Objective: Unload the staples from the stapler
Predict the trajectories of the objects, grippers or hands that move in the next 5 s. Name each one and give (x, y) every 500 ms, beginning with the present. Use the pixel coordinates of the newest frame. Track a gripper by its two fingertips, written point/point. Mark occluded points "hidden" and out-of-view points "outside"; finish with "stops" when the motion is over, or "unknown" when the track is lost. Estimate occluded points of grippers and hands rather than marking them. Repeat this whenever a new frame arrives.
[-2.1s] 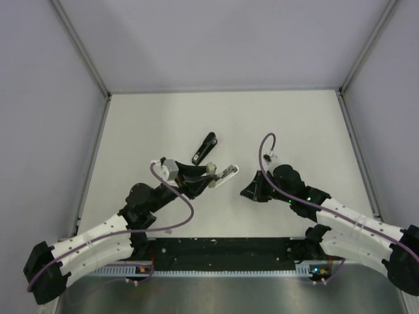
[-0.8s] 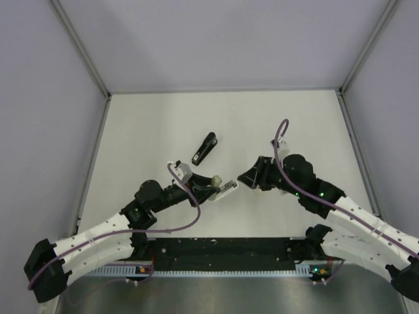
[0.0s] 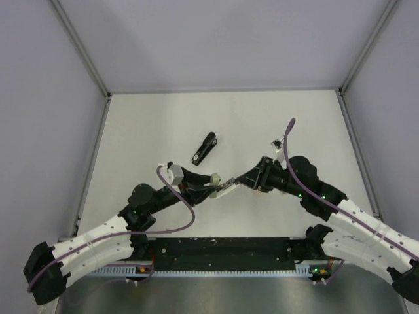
beige and white stapler: (222, 185) (222, 182) (223, 178) (225, 176) (226, 174) (223, 176) (219, 179) (216, 182) (213, 183) (204, 177) (200, 175)
robot's left gripper: (216, 178)/(219, 185) (215, 177)/(218, 184) (212, 166)/(216, 173) (214, 162)/(217, 169) (214, 159)/(217, 166) (207, 162)/(209, 171) (204, 166)/(207, 175) (201, 169)/(204, 178) (199, 171)/(202, 180) (176, 165)/(180, 174) (188, 165)/(192, 173)
robot's right gripper: (237, 179)/(241, 179) (238, 181)/(238, 181) (241, 176)/(242, 177) (244, 176)/(244, 176) (244, 175)/(244, 175) (248, 175)/(248, 175) (248, 177)/(248, 177) (244, 180)/(244, 180) (238, 182)/(238, 182) (239, 187)/(240, 189) (240, 185)/(244, 186)

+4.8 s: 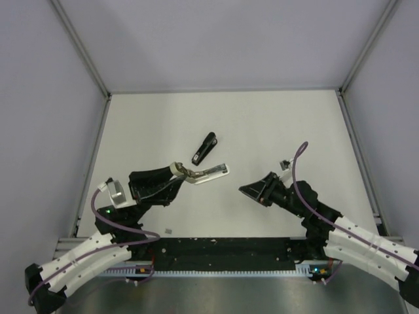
beige and white stapler: (198, 173) (204, 179) (200, 180) (198, 185) (199, 183) (199, 181) (196, 178) hidden (211, 169) (213, 171) (217, 174)
robot's left gripper: (181, 164)/(185, 172) (192, 167)/(197, 174) (195, 169)/(201, 174) (203, 172)/(209, 177) (210, 171)/(215, 177) (213, 172)/(216, 178) (209, 166)/(212, 173) (203, 151)/(210, 157) (200, 153)/(206, 159) (201, 155)/(206, 161) (206, 160)/(210, 168)
robot's right gripper: (240, 188)/(243, 190) (244, 184)/(249, 185) (245, 188)/(252, 189) (246, 189)/(252, 189) (249, 193)/(255, 194) (250, 195)/(256, 195) (250, 197)/(256, 197) (243, 192)/(253, 191) (232, 181)/(237, 183) (236, 169)/(236, 174) (234, 167)/(233, 174)

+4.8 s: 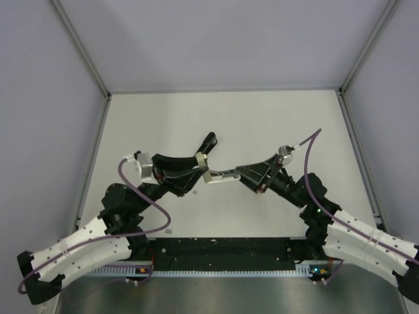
beige and white stapler: (215, 172) (221, 176) (224, 180) (227, 182) (222, 178) hidden hidden (182, 147) (186, 141) (189, 143) (189, 143)
robot's left gripper: (203, 158)/(208, 165) (210, 163)/(214, 171) (217, 167)/(221, 176) (230, 177)/(233, 185) (224, 174)/(228, 182) (197, 157)/(204, 162) (173, 135)/(180, 137) (180, 138)/(187, 139) (187, 132)/(193, 133) (181, 142)/(196, 144) (169, 135)/(191, 136)
robot's right gripper: (236, 167)/(236, 174) (232, 170)/(232, 174) (233, 173)/(233, 175) (233, 175)/(234, 176) (236, 176)/(241, 179) (246, 172)/(253, 175) (244, 184)/(252, 185) (245, 190)/(252, 190) (248, 192)/(255, 193) (248, 193)/(255, 193) (242, 193)/(253, 193)

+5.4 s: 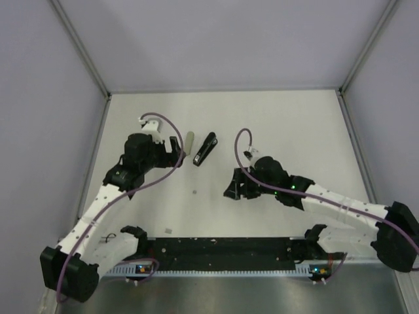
robot's left gripper: (163, 152)/(184, 153) (156, 160)/(177, 161) (138, 172)/(160, 167) (133, 172)/(156, 167) (133, 168)/(157, 163) (138, 167)/(162, 163) (141, 166)/(164, 162) (141, 165)/(164, 162) (142, 165)/(165, 162) stops
robot's right gripper: (224, 194)/(237, 192) (186, 221)/(197, 210) (173, 225)/(181, 211) (165, 244)/(170, 227) (167, 242)/(171, 225) (168, 238)/(171, 221) (168, 238)/(171, 222) (168, 236)/(171, 223) (165, 234)/(167, 225) (166, 231)/(167, 225) (176, 225)/(178, 219)

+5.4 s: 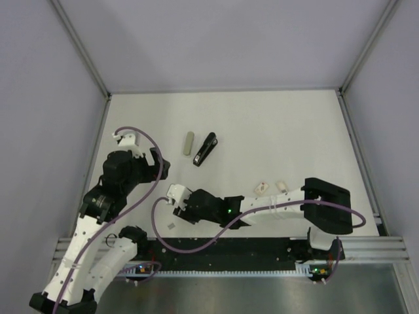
robot's left gripper: (146, 166)/(169, 163) (147, 167)/(170, 165) (151, 172)/(173, 172) (153, 173)/(174, 173) (153, 173)/(174, 174) (153, 173)/(174, 174) (153, 173)/(174, 174) (153, 173)/(174, 174) (153, 173)/(174, 174) (154, 174)/(176, 175) (156, 174)/(177, 176)
robot's right gripper: (180, 213)/(184, 202) (179, 228)/(181, 213) (178, 235)/(176, 219) (173, 232)/(170, 218) (173, 233)/(170, 221) (171, 230)/(170, 225) (171, 228)/(171, 225) (189, 220)/(189, 217) (224, 185)/(226, 183) (268, 179)/(270, 179) (284, 186)/(286, 187)

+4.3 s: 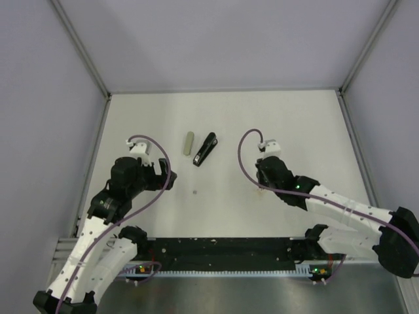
robot's right gripper: (258, 174)/(260, 174) (281, 184)/(283, 185) (287, 188)/(289, 190) (285, 188)/(287, 189) (278, 182)/(280, 182) (278, 173)/(281, 172) (278, 181)/(280, 181) (281, 187)/(284, 188) stops

